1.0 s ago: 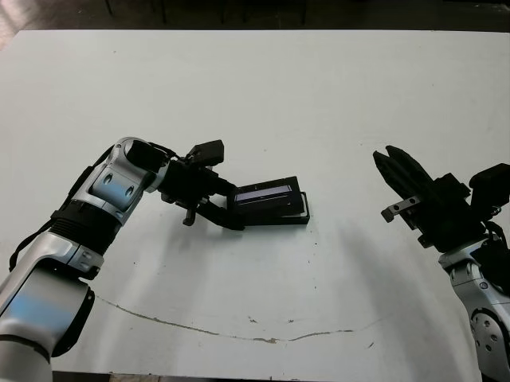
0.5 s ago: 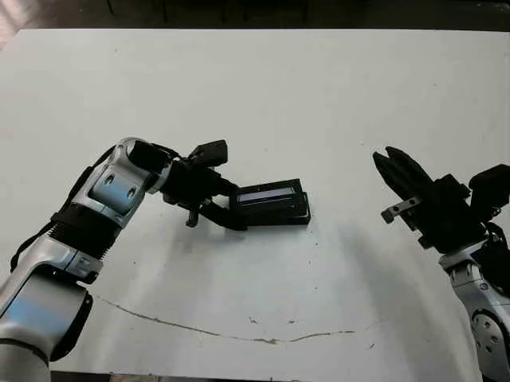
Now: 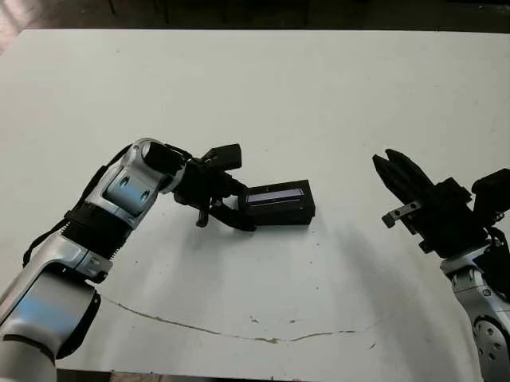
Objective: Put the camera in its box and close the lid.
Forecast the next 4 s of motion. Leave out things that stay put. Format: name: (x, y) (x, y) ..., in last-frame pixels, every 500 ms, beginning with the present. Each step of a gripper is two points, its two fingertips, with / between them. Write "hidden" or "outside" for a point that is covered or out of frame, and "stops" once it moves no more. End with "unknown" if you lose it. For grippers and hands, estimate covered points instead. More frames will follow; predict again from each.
left gripper: (249, 189)/(256, 229) (249, 187)/(250, 233) (249, 184)/(244, 238) (249, 181)/(237, 242) (193, 148)/(207, 198) (210, 133)/(233, 154) (260, 169)/(275, 174) (279, 200)/(289, 204) (274, 208)/(283, 212)
right gripper: (373, 155)/(386, 150) (373, 155)/(386, 149) (372, 155)/(385, 149) (372, 155)/(385, 149) (368, 154)/(381, 148) (364, 154)/(377, 148) (362, 155)/(375, 149) stops

